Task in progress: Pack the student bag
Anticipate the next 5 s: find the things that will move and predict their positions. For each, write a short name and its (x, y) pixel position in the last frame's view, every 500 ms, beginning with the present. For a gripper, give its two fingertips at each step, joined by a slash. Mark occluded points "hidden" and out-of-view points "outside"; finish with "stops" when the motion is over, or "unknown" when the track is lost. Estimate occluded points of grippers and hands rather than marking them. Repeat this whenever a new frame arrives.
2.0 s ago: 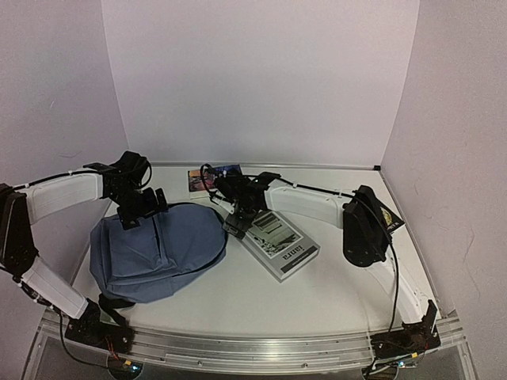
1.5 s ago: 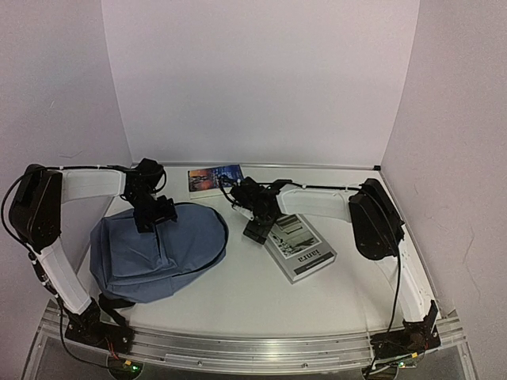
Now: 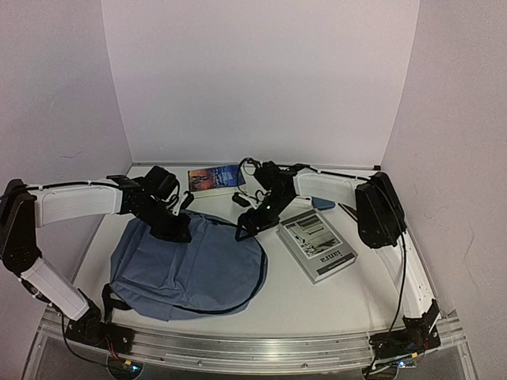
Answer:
blue backpack: (188, 267) (195, 246) (195, 239) (193, 239) (193, 239) (193, 239) (193, 239) (196, 242) (200, 244) (200, 244) (201, 239)
robot's left gripper: (189, 240)/(189, 240) (196, 223)/(196, 223) (204, 218)/(205, 218) (194, 220)/(205, 221) (195, 218)/(208, 218) (199, 218)/(212, 218) (199, 218)/(212, 217) (201, 218)/(204, 217) (201, 215)/(205, 214) (158, 220)/(182, 208) (159, 228)/(168, 224)
robot's right gripper: (238, 239)/(255, 232) (252, 237)/(253, 237) (240, 259)/(250, 254) (254, 225)/(268, 219) (240, 230)/(253, 226) (240, 233)/(250, 230) (240, 234)/(245, 232) (250, 235)/(251, 235) (252, 244)/(252, 244) (252, 237)/(252, 237) (255, 246)/(255, 246)

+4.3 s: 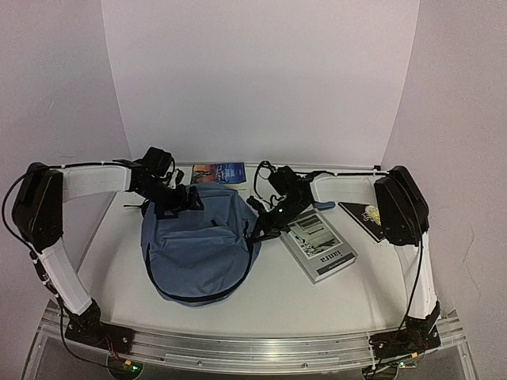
blue backpack: (200, 244) (201, 244) (202, 231) stops
robot's left gripper: (177, 216)/(202, 208) (146, 237)/(170, 224) (168, 204)/(170, 203) (176, 199)/(195, 196) (217, 243)/(226, 244) (235, 248)/(243, 249) (237, 250)/(242, 250) (233, 251)/(238, 251) (233, 250)/(237, 250) (238, 249)/(243, 249) (237, 251)/(240, 251)
robot's right gripper: (252, 241)/(252, 241) (255, 243)/(255, 243) (249, 244)/(249, 244) (253, 246)/(262, 246) (252, 244)/(264, 246) (253, 245)/(258, 247) stops

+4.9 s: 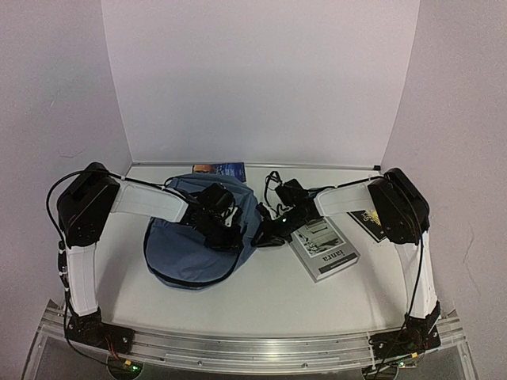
blue backpack: (200, 230) (197, 230) (195, 232) (195, 233) (198, 230) (200, 229) (205, 226) (207, 225) (208, 222) (206, 225) (204, 227)
robot's left gripper: (238, 251)/(243, 251) (234, 248)/(235, 248) (233, 251)/(233, 251) (234, 247)/(234, 247) (228, 254)/(228, 254) (223, 265)/(223, 265) (240, 250)/(240, 250) (249, 242)/(249, 242) (249, 248)/(249, 248) (227, 273)/(227, 273) (249, 275)/(249, 275)
robot's right gripper: (253, 245)/(258, 246) (253, 242)/(258, 243) (241, 235)/(258, 240) (243, 233)/(250, 236) (251, 230)/(251, 230) (252, 219)/(256, 221) (260, 209)/(279, 220) (245, 232)/(264, 242) (254, 236)/(255, 237) (263, 227)/(263, 227) (253, 206)/(269, 213)

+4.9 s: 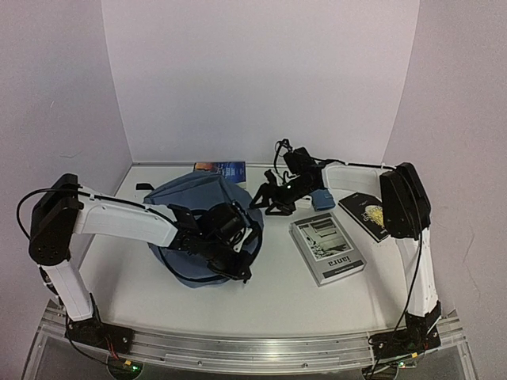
blue backpack: (204, 227) (204, 227) (206, 225) (208, 224) (211, 225) (214, 225) (220, 225) (223, 224) stops
robot's left gripper: (249, 276)/(249, 276) (252, 260)/(252, 260) (245, 267)/(245, 267) (231, 279)/(231, 279) (251, 267)/(251, 267) (250, 272)/(250, 272) (206, 274)/(206, 274) (178, 254)/(178, 254) (168, 254)/(176, 252) (149, 211)/(179, 203) (163, 195)/(189, 192)
robot's right gripper: (252, 207)/(267, 213) (259, 230)/(278, 238) (262, 236)/(263, 236) (257, 212)/(262, 213) (270, 229)/(292, 236) (262, 245)/(268, 248) (275, 245)/(276, 245) (275, 246)/(276, 246) (276, 248)/(277, 248) (283, 249)/(283, 249) (283, 249)/(283, 248)

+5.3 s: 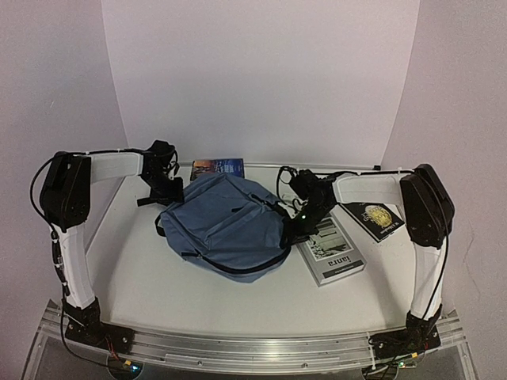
blue backpack: (224, 227) (210, 232) stops
robot's left gripper: (174, 202)/(184, 201) (152, 210)/(152, 210) (153, 190)/(173, 185) (241, 218)/(259, 215) (300, 237)/(312, 235) (299, 246)/(310, 243) (306, 240)/(306, 239) (306, 237)/(306, 237) (303, 237)/(303, 237) (303, 235)/(303, 235) (297, 235)/(297, 235)
robot's right gripper: (282, 246)/(283, 246) (267, 244)/(269, 243) (288, 209)/(308, 207) (345, 221)/(365, 221) (343, 243)/(359, 245) (341, 250)/(354, 253) (340, 252)/(354, 256) (340, 231)/(355, 239) (340, 231)/(349, 238) (337, 233)/(347, 239) (335, 237)/(338, 241)

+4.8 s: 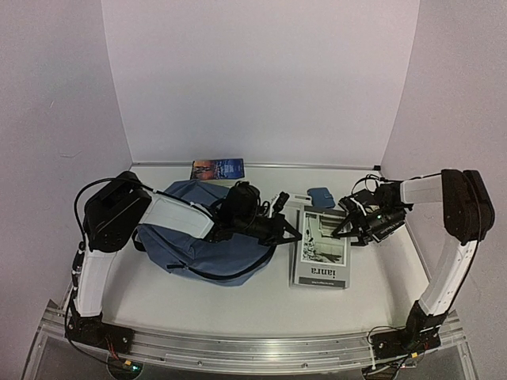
grey ianra book: (322, 246) (319, 236) (312, 237) (297, 263) (294, 268) (293, 268) (288, 253) (278, 196) (273, 165) (274, 163) (278, 166)
robot's left gripper: (301, 237)/(301, 237) (290, 239)/(297, 236) (261, 212)/(279, 221) (244, 220)/(259, 238) (260, 234)/(267, 253) (267, 241)/(271, 256) (266, 250)/(267, 253) (241, 190)/(242, 190) (238, 163)/(238, 162) (234, 158)/(233, 156) (244, 170)/(243, 167)
robot's right gripper: (333, 235)/(339, 243) (337, 226)/(339, 228) (336, 216)/(337, 216) (315, 244)/(315, 240) (309, 252)/(309, 246) (308, 254)/(308, 248) (308, 230)/(311, 216) (329, 178)/(336, 186) (332, 174)/(332, 189) (335, 162)/(333, 177) (329, 152)/(329, 167)

